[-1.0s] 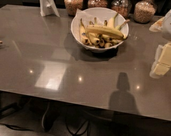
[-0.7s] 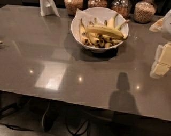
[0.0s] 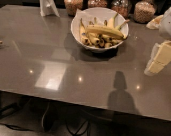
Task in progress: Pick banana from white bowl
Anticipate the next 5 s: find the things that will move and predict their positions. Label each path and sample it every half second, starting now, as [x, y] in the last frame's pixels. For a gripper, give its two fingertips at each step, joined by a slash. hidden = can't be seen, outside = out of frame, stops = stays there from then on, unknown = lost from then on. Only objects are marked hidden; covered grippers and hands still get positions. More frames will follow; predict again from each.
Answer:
yellow banana: [106, 31] [106, 31] [106, 31] [106, 31] [106, 31] [106, 31] [106, 31] [106, 31] [105, 32] [107, 31] [110, 28]
robot gripper with cream fingers: [148, 74]/[147, 26] [131, 62]/[132, 15] [122, 56]/[124, 11] [115, 53]/[119, 9] [112, 50]/[117, 7] [105, 44]/[111, 10] [102, 40]/[107, 15] [101, 36]/[105, 20] [101, 35]/[104, 24] [103, 35]/[106, 25] [107, 33]/[109, 23]

